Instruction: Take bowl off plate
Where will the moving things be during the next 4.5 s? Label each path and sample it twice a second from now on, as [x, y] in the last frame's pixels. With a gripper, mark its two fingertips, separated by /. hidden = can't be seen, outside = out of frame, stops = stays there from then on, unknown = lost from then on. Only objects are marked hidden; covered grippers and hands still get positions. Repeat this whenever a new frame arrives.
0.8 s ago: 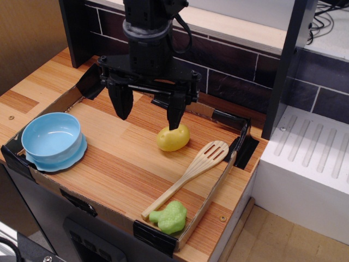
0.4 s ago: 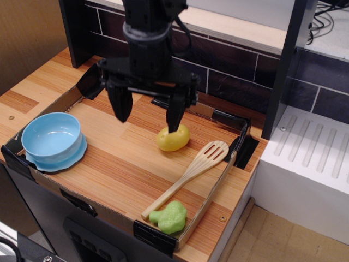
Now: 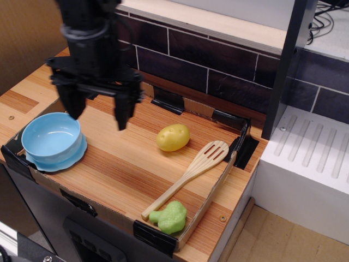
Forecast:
light blue bowl: [52, 139] [52, 139] [52, 139] [51, 138] [46, 137] [66, 110] [87, 90] [108, 84] [114, 94] [113, 100]
black robot gripper: [75, 119]/[122, 129] [61, 124]/[102, 138] [48, 129]/[83, 146] [46, 136]/[74, 152] [58, 142]/[68, 147] [81, 112]/[89, 116] [104, 89]/[112, 93] [124, 82]/[133, 85] [126, 79]/[144, 80] [122, 63]/[161, 65]

